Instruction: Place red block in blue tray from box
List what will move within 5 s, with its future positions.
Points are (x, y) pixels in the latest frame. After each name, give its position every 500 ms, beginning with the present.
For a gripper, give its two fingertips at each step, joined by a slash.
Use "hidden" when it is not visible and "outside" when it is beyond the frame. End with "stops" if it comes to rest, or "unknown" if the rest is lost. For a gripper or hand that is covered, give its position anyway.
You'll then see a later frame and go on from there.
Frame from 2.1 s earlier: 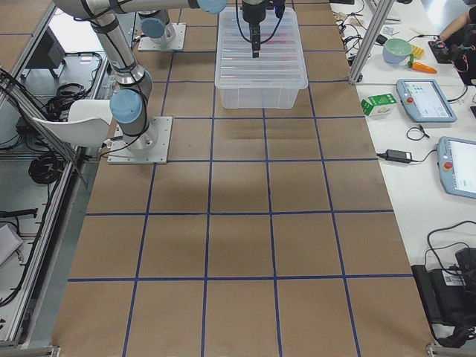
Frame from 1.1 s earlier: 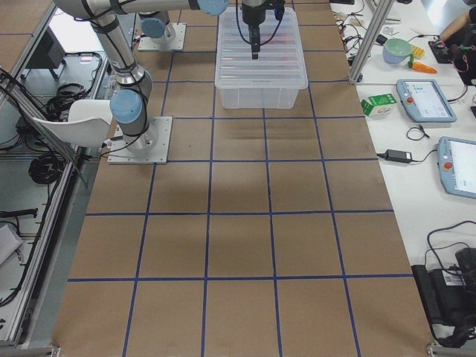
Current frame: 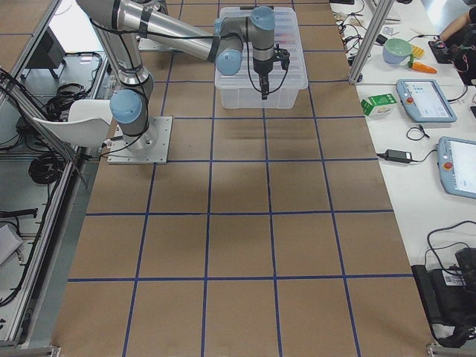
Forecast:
clear plastic box lid: (260, 45) (260, 51) (261, 57) (262, 63) (261, 71) (261, 78) stops
robot's left gripper: outside outside outside outside outside outside (255, 6)/(256, 14) (256, 21)/(257, 29) (255, 31)/(256, 38) (253, 38)/(255, 46) (253, 43)/(254, 50)
robot's right gripper: (262, 85)/(264, 98) (264, 91)/(266, 105) (266, 100)/(268, 115) (267, 109)/(268, 125) (266, 118)/(268, 135) (264, 126)/(267, 144) (264, 128)/(266, 145) (263, 122)/(265, 139) (258, 95)/(259, 113) (251, 78)/(252, 97) (254, 54)/(254, 72)

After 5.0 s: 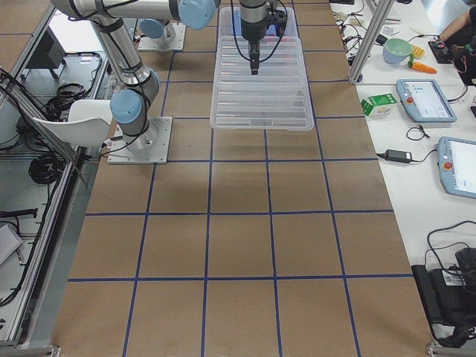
clear plastic box lid: (261, 80) (261, 80) (261, 80) (261, 80) (261, 80) (261, 80) (261, 80) (261, 79) (261, 71) (261, 64) (261, 55)
robot's left gripper: (253, 43)/(254, 50) (256, 44)/(256, 47) (260, 31)/(261, 35) (261, 4)/(261, 7) outside outside (261, 3)/(261, 6) (260, 12)/(261, 15) (260, 18)/(261, 21) (259, 21)/(260, 24) (260, 9)/(262, 17)
robot's right gripper: (254, 55)/(254, 72) (253, 48)/(253, 64) (254, 48)/(254, 64) (254, 48)/(254, 64) (256, 54)/(256, 70) (254, 94)/(256, 113) (254, 131)/(255, 151) (254, 136)/(254, 155) (257, 127)/(258, 145) (262, 114)/(262, 131) (265, 101)/(265, 117)

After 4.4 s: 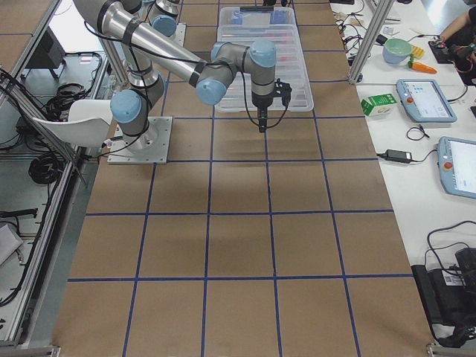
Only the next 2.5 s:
clear plastic box lid: (261, 65) (261, 56) (260, 48) stops
robot's left gripper: (260, 21)/(260, 24) (260, 12)/(261, 19) outside outside outside outside
robot's right gripper: (261, 116)/(262, 133) (265, 103)/(265, 119) (266, 93)/(266, 108) (266, 89)/(267, 105) (266, 70)/(267, 86) (256, 45)/(256, 60)

